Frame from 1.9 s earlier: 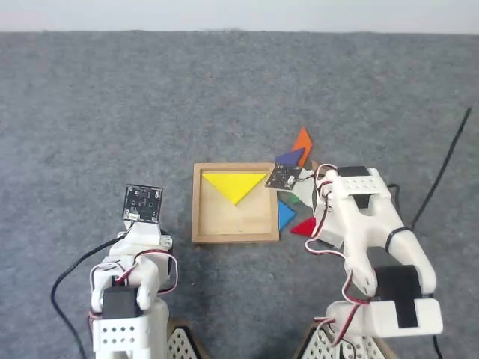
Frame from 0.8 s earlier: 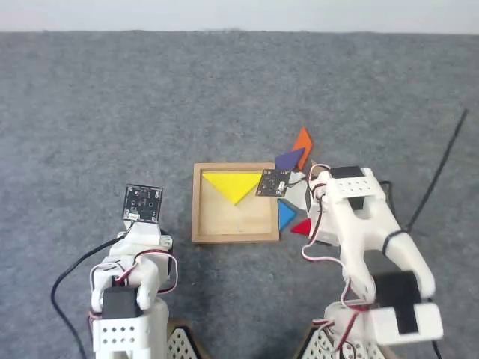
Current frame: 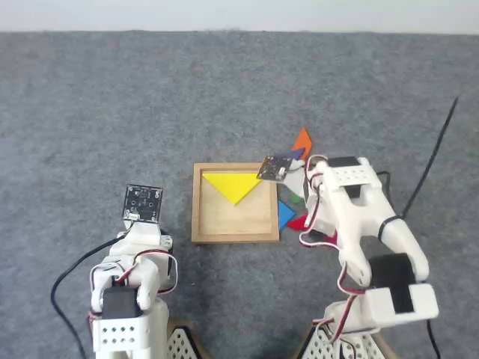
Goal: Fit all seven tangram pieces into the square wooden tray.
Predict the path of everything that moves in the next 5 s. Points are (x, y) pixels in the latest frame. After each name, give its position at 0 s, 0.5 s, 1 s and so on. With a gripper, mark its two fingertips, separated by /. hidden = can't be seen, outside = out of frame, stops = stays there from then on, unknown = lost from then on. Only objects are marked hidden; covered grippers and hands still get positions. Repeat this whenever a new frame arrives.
red triangle: (319, 227) (339, 231) (339, 233) (337, 233) (335, 233) (334, 233) (333, 233) (331, 232) (325, 224) (264, 191) (234, 193)
right gripper: (320, 226)/(329, 205) (320, 206)/(332, 189) (330, 226)/(345, 207) (331, 231)/(345, 211) (333, 236)/(345, 215) (334, 241)/(345, 219) (333, 244)/(344, 223) (330, 242)/(342, 223) (321, 233)/(335, 215) (258, 199)/(275, 187) (225, 194)/(245, 188)

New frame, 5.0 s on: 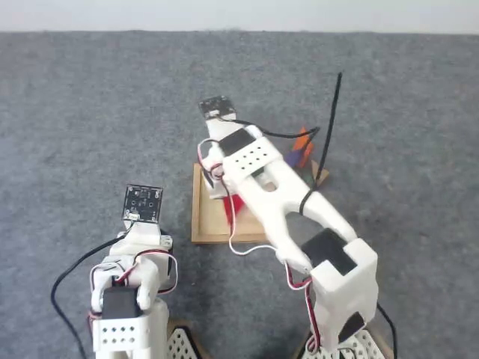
red triangle: (234, 193) (214, 197) (212, 200) (210, 207) stops
right gripper: (225, 194)/(245, 188) (206, 198)/(225, 193) (203, 200)/(222, 194) (197, 204)/(223, 195) (230, 176)/(250, 170) (246, 211)/(257, 203) (221, 221)/(226, 217) (205, 224)/(210, 220) (209, 216)/(214, 212) (206, 219)/(211, 216) (225, 205)/(232, 202)

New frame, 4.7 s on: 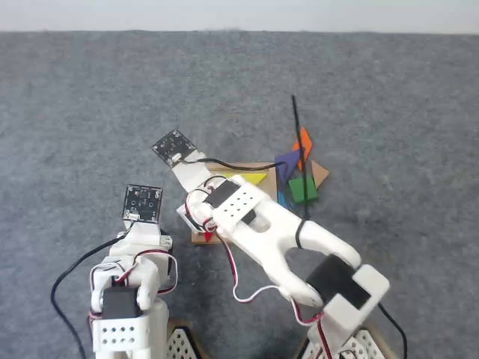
orange parallelogram: (302, 147) (302, 147) (302, 147) (303, 148) (327, 150) (354, 154) (364, 164) (352, 165) (352, 166) (347, 168) (307, 182)
right gripper: (205, 221)/(210, 217) (238, 194)/(246, 191) (270, 168)/(282, 166) (295, 148)/(311, 145) (320, 151)/(335, 150) (348, 155)/(362, 155) (358, 162)/(370, 162) (350, 163)/(363, 162) (341, 167)/(361, 163) (338, 168)/(357, 164) (300, 181)/(316, 177)

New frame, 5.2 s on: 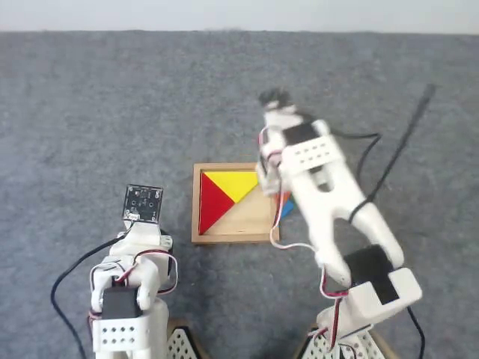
orange parallelogram: (283, 191) (269, 199) (263, 202) (263, 200) (261, 200) stops
right gripper: (275, 191)/(291, 187) (260, 199)/(277, 196) (253, 203)/(272, 199) (259, 189)/(275, 185) (261, 186)/(274, 183) (260, 195)/(268, 192) (266, 191)/(272, 189) (257, 198)/(263, 196) (252, 203)/(258, 201) (252, 204)/(258, 201) (246, 207)/(252, 204)

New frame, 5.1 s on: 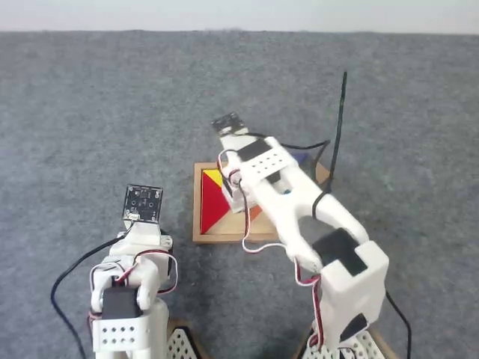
green square: (303, 188) hidden (304, 188) (304, 188) (304, 188) (303, 188) (298, 199) (298, 204) stops
small blue triangle: (285, 205) hidden (288, 206) (288, 206) (288, 206) (288, 206) (289, 223) (291, 233) stops
right gripper: (245, 207)/(251, 205) (254, 191)/(260, 188) (281, 182)/(289, 179) (308, 186)/(320, 183) (325, 179)/(340, 177) (314, 174)/(331, 171) (292, 177)/(310, 173) (292, 176)/(309, 173) (293, 175)/(308, 172) (294, 173)/(306, 171) (282, 182)/(294, 179)

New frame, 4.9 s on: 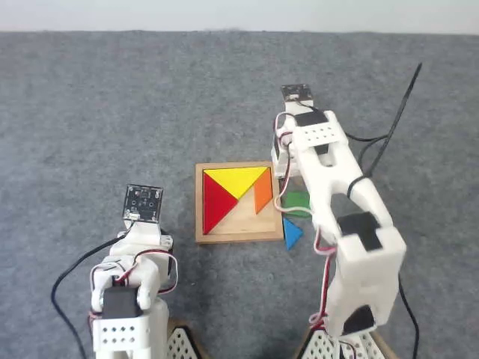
right gripper: (289, 176)/(301, 174) (253, 206)/(264, 202) (236, 202)/(248, 199) (235, 202)/(249, 198) (238, 195)/(254, 190) (268, 202)/(285, 196) (284, 209)/(308, 201) (285, 210)/(310, 203) (288, 206)/(312, 199) (252, 225)/(271, 211) (235, 232)/(251, 215)

